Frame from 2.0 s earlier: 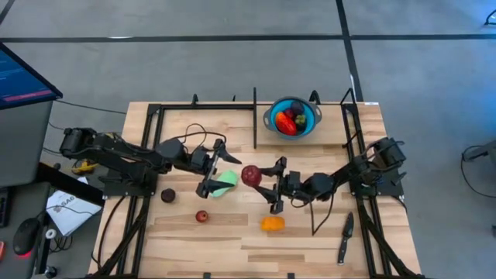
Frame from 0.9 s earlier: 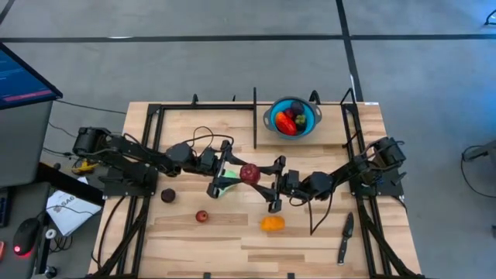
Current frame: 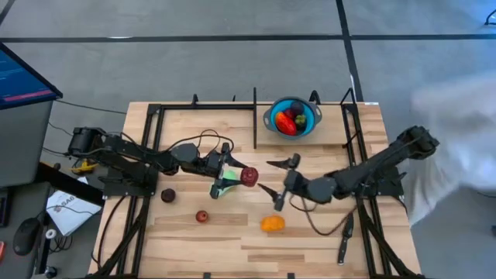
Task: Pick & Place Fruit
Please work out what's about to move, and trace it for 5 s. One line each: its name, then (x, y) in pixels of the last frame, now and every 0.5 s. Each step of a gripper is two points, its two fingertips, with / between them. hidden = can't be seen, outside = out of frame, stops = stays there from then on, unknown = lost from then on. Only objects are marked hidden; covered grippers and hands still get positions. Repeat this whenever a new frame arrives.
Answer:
large dark red fruit: (249, 177) (254, 177) (260, 177) (268, 170) (285, 133) (295, 120) (299, 121) stops
pale green gourd: (223, 184) (223, 184) (223, 184) (223, 184) (223, 184) (223, 184) (223, 184) (224, 184) (230, 183) (235, 183) (240, 182)
robot's left gripper: (248, 169)/(245, 182) (248, 170)/(245, 183) (248, 169)/(245, 183) (245, 159)/(243, 178) (245, 159)/(243, 177) (245, 159)/(243, 177) (245, 159)/(243, 177) (245, 162)/(243, 180) (218, 167)/(219, 184) (213, 190)/(214, 204) (231, 192)/(226, 206)
robot's right gripper: (257, 184)/(266, 164) (247, 187)/(252, 168) (247, 184)/(252, 169) (265, 175)/(274, 166) (282, 134)/(293, 128) (288, 116)/(300, 113) (296, 120)/(309, 117) (304, 114)/(320, 112) (271, 160)/(282, 146) (245, 197)/(251, 179) (255, 203)/(260, 186)

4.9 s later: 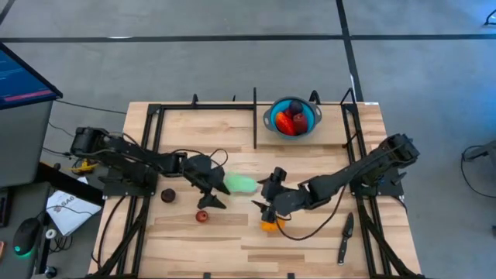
pale green gourd: (239, 183) (242, 177) (242, 177) (243, 175) (243, 168) (242, 166) (242, 169) (242, 171) (243, 172) (263, 148) (283, 119)
robot's left gripper: (230, 195)/(226, 207) (235, 173)/(235, 190) (237, 171)/(238, 187) (239, 171)/(240, 185) (238, 160)/(237, 177) (238, 159)/(237, 176) (238, 165)/(236, 183) (238, 165)/(236, 182) (239, 165)/(236, 183) (236, 152)/(236, 173) (236, 152)/(237, 171)
robot's right gripper: (252, 201)/(257, 184) (262, 202)/(270, 187) (261, 199)/(269, 185) (268, 199)/(277, 189) (258, 190)/(269, 179) (256, 188)/(267, 173) (256, 185)/(266, 167) (249, 183)/(255, 161) (249, 178)/(250, 164) (265, 161)/(271, 149) (278, 115)/(289, 108)

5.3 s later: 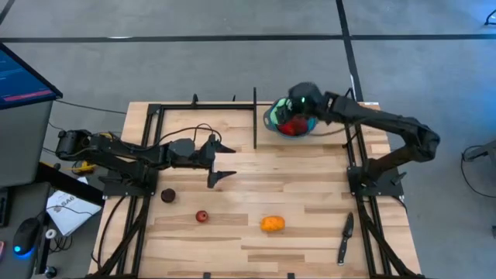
orange oblong fruit: (272, 224) (272, 224) (272, 224) (272, 224) (272, 224) (272, 224) (272, 224) (271, 221) (269, 219) (273, 192) (281, 147)
robot's left gripper: (236, 152)/(237, 171) (236, 152)/(237, 171) (236, 152)/(237, 171) (236, 154)/(237, 172) (236, 153)/(237, 172) (236, 161)/(236, 180) stops
robot's right gripper: (278, 107)/(288, 102) (279, 103)/(288, 100) (277, 105)/(287, 100) (280, 101)/(292, 96) (278, 107)/(289, 99) (269, 198)/(269, 180) (274, 234)/(275, 217) (274, 227)/(276, 210) (271, 226)/(273, 212) (270, 221)/(272, 211) (281, 159)/(288, 150)

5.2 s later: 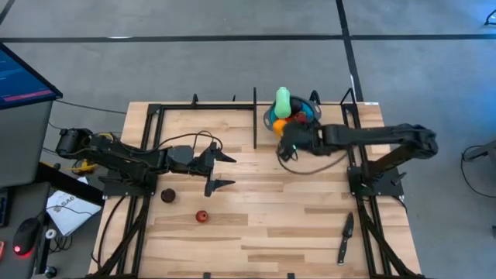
dark purple round fruit: (168, 195) (168, 195) (168, 195) (168, 195) (168, 195) (168, 195) (168, 195) (168, 195) hidden (240, 188) (251, 189)
robot's left gripper: (236, 162)/(235, 181) (236, 162)/(235, 181) (236, 162)/(235, 181) (236, 162)/(235, 181) (234, 163)/(233, 183) (204, 177)/(205, 194) (165, 187)/(173, 201) (163, 188)/(170, 201) (191, 189)/(196, 199) (243, 183)/(247, 194) (249, 182)/(251, 194)
robot's right gripper: (283, 137)/(291, 129) (285, 128)/(294, 121) (285, 129)/(294, 121) (283, 130)/(296, 120) (272, 141)/(283, 128) (251, 188)/(259, 172) (247, 184)/(255, 169) (246, 185)/(255, 170) (265, 193)/(272, 176) (288, 206)/(297, 191) (273, 214)/(282, 199)

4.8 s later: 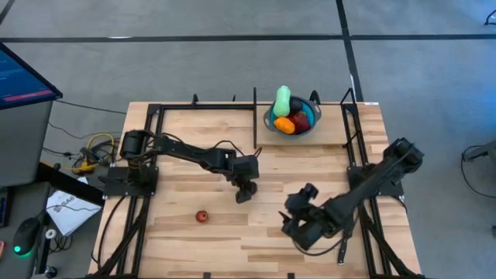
dark purple round fruit: (250, 188) (252, 190) (254, 191) (262, 188) (258, 191) (256, 191) (257, 190) (277, 176) (299, 123) hidden hidden
robot's left gripper: (249, 183)/(251, 194) (250, 182)/(251, 194) (248, 180)/(249, 196) (242, 174)/(242, 191) (228, 167)/(230, 181) stops
robot's right gripper: (280, 211)/(288, 196) (269, 215)/(277, 201) (262, 210)/(271, 196) (261, 209)/(271, 195) (261, 203)/(269, 186) (250, 196)/(257, 179) (248, 194)/(253, 180) (269, 190)/(274, 177) (297, 117)/(309, 111) (299, 109)/(311, 105) (298, 110)/(313, 104)

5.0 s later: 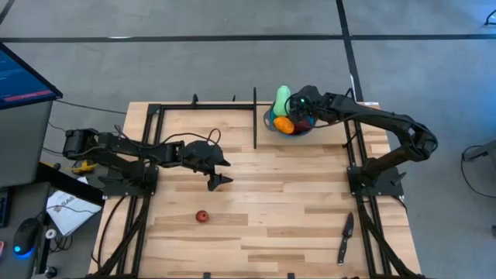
small red apple: (201, 216) (201, 216) (201, 216) (201, 216) (201, 216) (204, 216) (207, 214) (209, 214) (227, 207) (281, 158) (293, 119)
robot's left gripper: (230, 166)/(232, 180) (230, 172)/(231, 187) (206, 190)/(201, 207) (184, 193)/(185, 209) (189, 206)/(189, 218) (194, 209)/(196, 219) (200, 208)/(203, 218) (200, 208)/(203, 218) (201, 208)/(202, 218) (202, 205)/(204, 215) (203, 203)/(206, 213)
robot's right gripper: (298, 110)/(313, 104) (291, 119)/(305, 111) (262, 187)/(269, 170) (235, 207)/(238, 188) (217, 206)/(216, 189) (215, 217)/(210, 201) (211, 224)/(207, 208) (209, 223)/(207, 209) (222, 218)/(221, 208) (285, 165)/(287, 154) (289, 120)/(295, 110)

